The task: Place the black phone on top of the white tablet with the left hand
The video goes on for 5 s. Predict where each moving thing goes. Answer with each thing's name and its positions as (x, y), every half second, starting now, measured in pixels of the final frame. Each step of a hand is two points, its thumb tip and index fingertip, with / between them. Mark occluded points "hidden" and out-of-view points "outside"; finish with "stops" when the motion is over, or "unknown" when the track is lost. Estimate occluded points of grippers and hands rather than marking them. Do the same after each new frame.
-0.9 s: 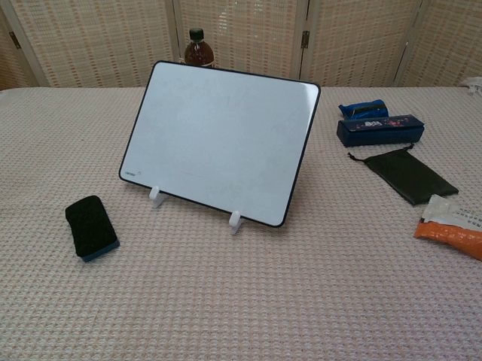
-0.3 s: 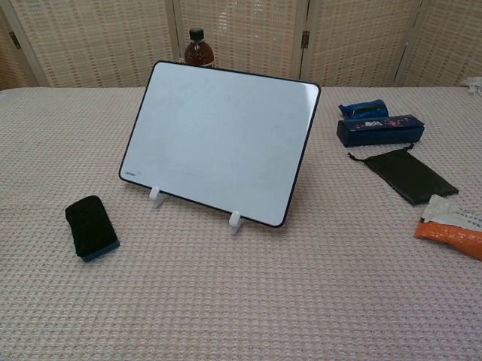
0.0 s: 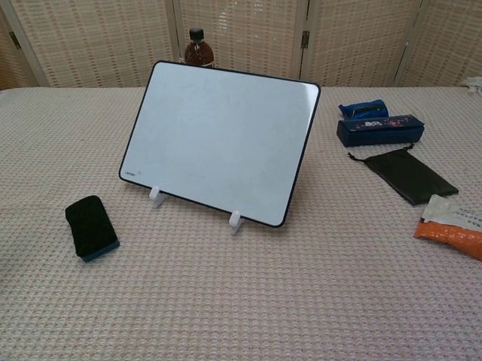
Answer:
black and blue whiteboard eraser: (92, 228) (92, 228) (92, 228) (92, 228) (75, 237) (90, 180) (148, 144) (205, 144) (220, 144) (221, 138) (221, 138)
silver five-fingered robot hand: outside (17, 244)/(84, 193) (50, 234)/(114, 196) (59, 242)/(123, 208) (60, 243)/(93, 225) (75, 191)/(100, 162) (140, 159)/(152, 125) (196, 156)/(207, 125) (213, 157)/(225, 126) (218, 156)/(243, 97) (170, 165)/(198, 88)

